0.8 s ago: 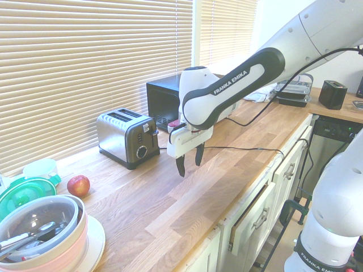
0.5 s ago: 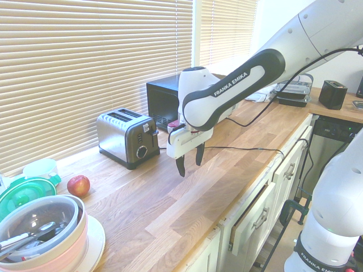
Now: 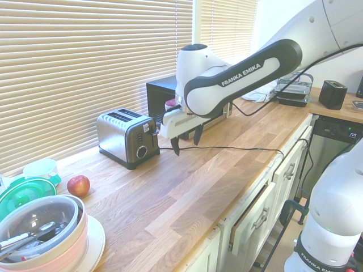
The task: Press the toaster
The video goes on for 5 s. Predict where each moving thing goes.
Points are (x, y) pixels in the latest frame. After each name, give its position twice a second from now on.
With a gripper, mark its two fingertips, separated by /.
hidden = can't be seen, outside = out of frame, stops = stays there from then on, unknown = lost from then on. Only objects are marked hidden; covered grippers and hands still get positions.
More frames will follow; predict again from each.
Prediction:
robot gripper: (178, 155)/(196, 145) (149, 136)/(170, 126) (146, 135)/(167, 126) (142, 134)/(162, 126) (143, 134)/(161, 127) (145, 134)/(159, 129) (150, 134)/(157, 132) (153, 134)/(156, 132) (154, 134)/(156, 133) (154, 134)/(156, 133) (154, 138)/(156, 137)

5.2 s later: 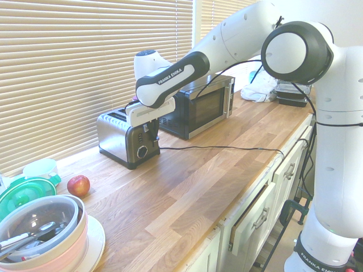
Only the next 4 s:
robot gripper: (154, 140)/(155, 139) (153, 143)/(155, 142) (159, 140)/(161, 139) (168, 134)/(170, 133) (175, 135)/(177, 133) (174, 152)/(176, 152) (174, 165)/(176, 165) (178, 165)/(181, 163) (183, 164)/(191, 159)

